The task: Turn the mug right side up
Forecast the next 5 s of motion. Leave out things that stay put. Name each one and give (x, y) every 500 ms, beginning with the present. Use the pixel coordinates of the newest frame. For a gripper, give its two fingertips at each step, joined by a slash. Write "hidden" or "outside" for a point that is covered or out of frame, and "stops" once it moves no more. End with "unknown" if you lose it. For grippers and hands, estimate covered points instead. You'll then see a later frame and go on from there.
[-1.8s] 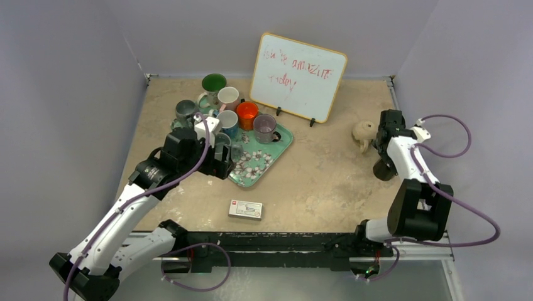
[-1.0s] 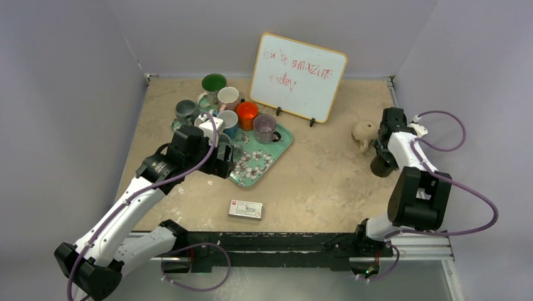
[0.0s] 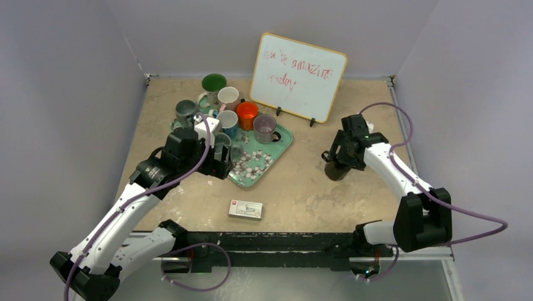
black mug with white inside: (337, 167) (330, 169) (328, 170) (328, 170) (328, 170) (328, 170) (330, 172) (324, 171) (311, 168) (297, 171) (282, 174)
robot's left gripper: (210, 156)/(233, 165) (207, 155)/(231, 164) (207, 156)/(231, 164) (207, 155)/(230, 164) (205, 154)/(228, 163) (204, 154)/(228, 162) (204, 154)/(227, 162) (203, 154)/(227, 162) (213, 156)/(234, 165) (244, 154)/(257, 164) (264, 152)/(270, 156)
robot's right gripper: (332, 158)/(352, 166) (322, 161)/(344, 167) (317, 154)/(341, 158) (318, 151)/(333, 145) (312, 156)/(324, 147) (315, 165)/(323, 156) (317, 166)/(322, 161) (315, 163)/(316, 161) (298, 159)/(299, 158) (279, 161)/(279, 159) (275, 159)/(275, 157)

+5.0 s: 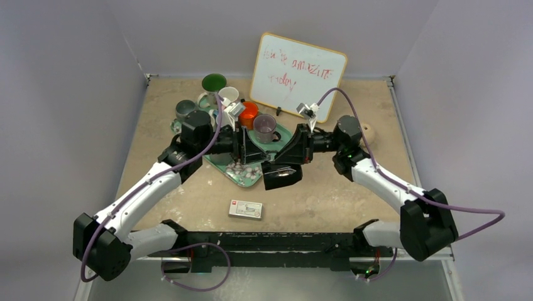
black mug with white inside: (281, 175) (280, 173) (278, 172) (271, 172) (265, 171) (252, 164) (252, 159) (252, 154) (252, 150) (252, 145) (252, 142)
robot's left gripper: (264, 152)/(270, 156) (269, 154)/(271, 157) (271, 154)/(272, 155) (270, 156)/(271, 157) (263, 158)/(265, 158) (251, 149)/(254, 148) (251, 142)/(254, 141) (250, 140)/(253, 140) (250, 136)/(253, 135) (248, 132)/(252, 131) (240, 130)/(249, 128)
robot's right gripper: (275, 159)/(275, 157) (273, 156)/(273, 155) (273, 156)/(272, 154) (274, 157)/(272, 155) (283, 158)/(285, 146) (289, 163)/(297, 148) (292, 165)/(301, 151) stops

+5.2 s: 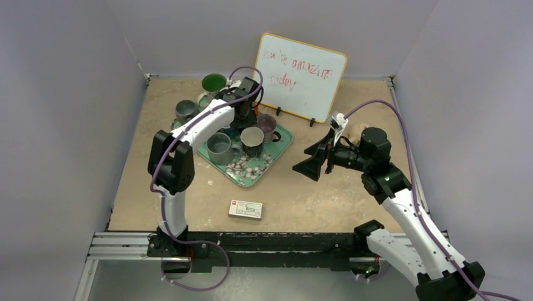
round beige mug: (362, 134) (362, 134) hidden hidden hidden hidden hidden (354, 140) (344, 147) (335, 154) (330, 160)
robot's left gripper: (239, 127)/(250, 125) (240, 115)/(259, 113) (227, 128)/(250, 135) (216, 147)/(238, 159) (213, 146)/(236, 158) (208, 144)/(231, 155) (207, 144)/(231, 154) (206, 143)/(229, 153) (205, 143)/(228, 149) (214, 144)/(233, 147) (229, 149)/(243, 151)
robot's right gripper: (293, 166)/(304, 150) (296, 155)/(312, 146) (315, 142)/(337, 149) (338, 142)/(348, 148) (350, 139)/(358, 146) (350, 140)/(356, 145) (350, 140)/(353, 143) (344, 147)/(347, 150) (335, 152)/(338, 154) (332, 161)/(335, 163) (322, 170)/(324, 172)

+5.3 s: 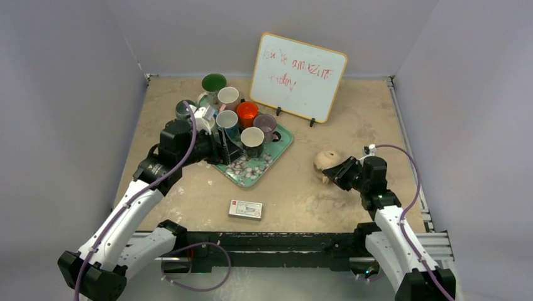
round beige mug: (327, 164) (335, 162) (336, 165) hidden hidden hidden (330, 160) (325, 158) (316, 148) (309, 139) (307, 134)
robot's left gripper: (232, 150)/(245, 151) (231, 150)/(245, 152) (225, 151)/(240, 155) (219, 152)/(235, 157) (215, 153)/(232, 159) (214, 153)/(232, 158) (214, 153)/(232, 159) (226, 154)/(241, 157) (249, 152)/(256, 151) (271, 155)/(275, 153) (295, 157)/(297, 155)
robot's right gripper: (324, 171)/(326, 173) (331, 171)/(335, 173) (332, 173)/(338, 176) (329, 174)/(339, 180) (329, 172)/(337, 177) (331, 174)/(335, 176) (325, 171)/(329, 173) (321, 170)/(325, 172) (311, 162)/(313, 165) (306, 153)/(307, 154) (304, 148)/(304, 150)

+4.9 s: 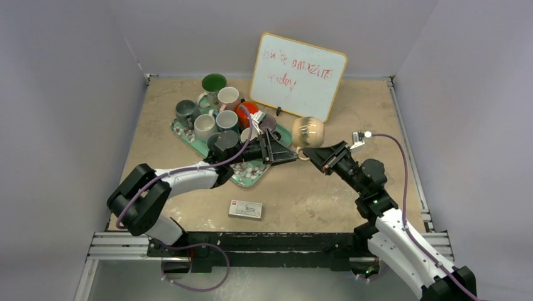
round beige mug: (307, 134) (306, 132) (306, 130) (301, 140) (287, 153) (277, 162) (267, 181) (262, 189) (258, 184) (252, 171) (247, 171)
robot's left gripper: (296, 157)/(297, 155) (303, 155)/(303, 153) (307, 154)/(307, 153) (303, 164)/(303, 163) (289, 175)/(290, 174) (278, 185)/(279, 185) (261, 184)/(263, 184) (251, 184)/(254, 184) (249, 176)/(252, 177) (243, 165)/(247, 166) (238, 165)/(241, 166)
robot's right gripper: (304, 148)/(304, 150) (302, 147)/(302, 149) (301, 145)/(301, 147) (299, 155)/(300, 156) (297, 160)/(299, 163) (298, 159)/(302, 166) (299, 162)/(304, 170) stops

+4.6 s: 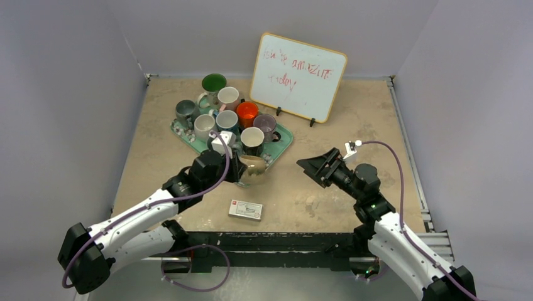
robot's left gripper: (243, 164)/(246, 165) (238, 166)/(241, 166) (238, 172)/(242, 173) (238, 179)/(242, 179) (239, 181)/(244, 181) (236, 184)/(243, 185) (238, 182)/(242, 183) (233, 186)/(242, 187) (236, 183)/(241, 184) (237, 181)/(241, 182) (236, 177)/(240, 179)

